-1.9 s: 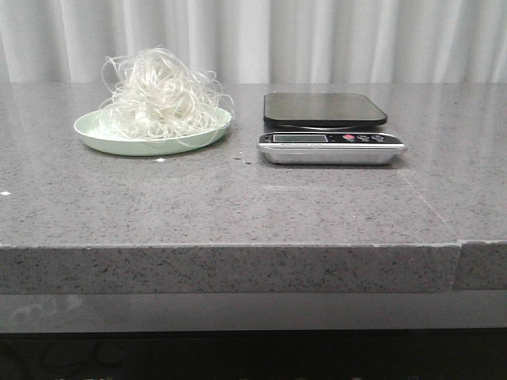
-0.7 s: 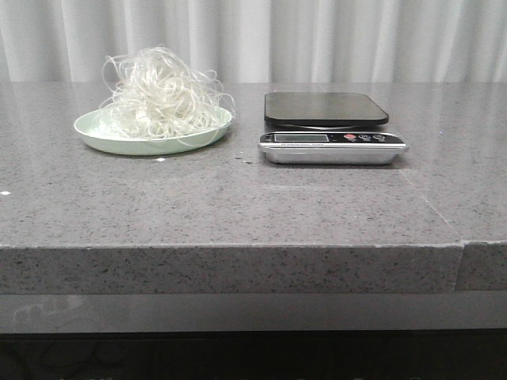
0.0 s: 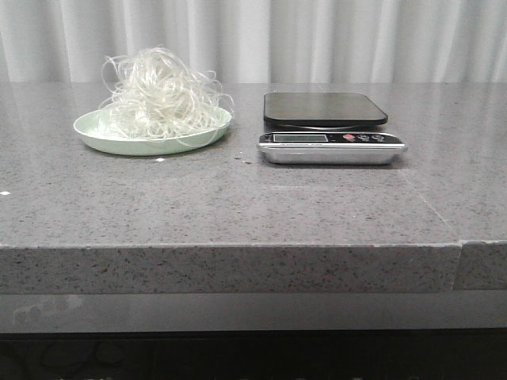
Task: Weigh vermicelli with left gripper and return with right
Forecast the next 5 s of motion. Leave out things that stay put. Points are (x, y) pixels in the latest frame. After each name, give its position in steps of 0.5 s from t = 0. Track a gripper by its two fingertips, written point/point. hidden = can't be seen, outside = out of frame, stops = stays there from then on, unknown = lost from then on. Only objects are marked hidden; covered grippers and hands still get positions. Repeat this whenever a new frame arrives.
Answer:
white vermicelli bundle: (162, 100) (162, 100) (162, 100) (162, 100) (162, 100) (163, 102) (168, 100) (164, 66) (227, 27) (299, 41) (316, 69)
left gripper: outside outside outside outside (79, 27)/(145, 29) (116, 60)/(164, 61) (153, 78)/(166, 79) (152, 24)/(166, 25) outside (311, 21)/(325, 21) outside

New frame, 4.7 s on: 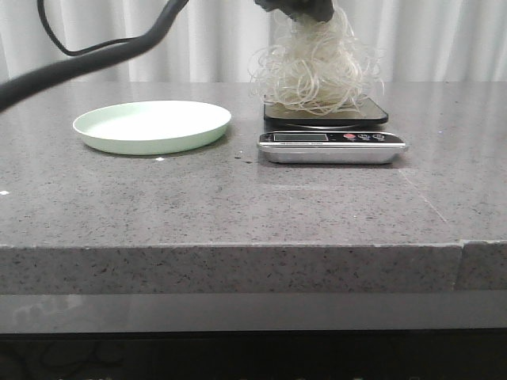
white vermicelli bundle: (315, 67) (316, 70) (316, 73) (317, 75) (317, 75) (317, 75) (317, 75) (314, 81) (312, 82) (255, 6) (154, 35)
right gripper: outside outside outside outside outside outside (330, 16)/(390, 9) (287, 57)/(341, 49) (304, 58)/(325, 55) outside outside

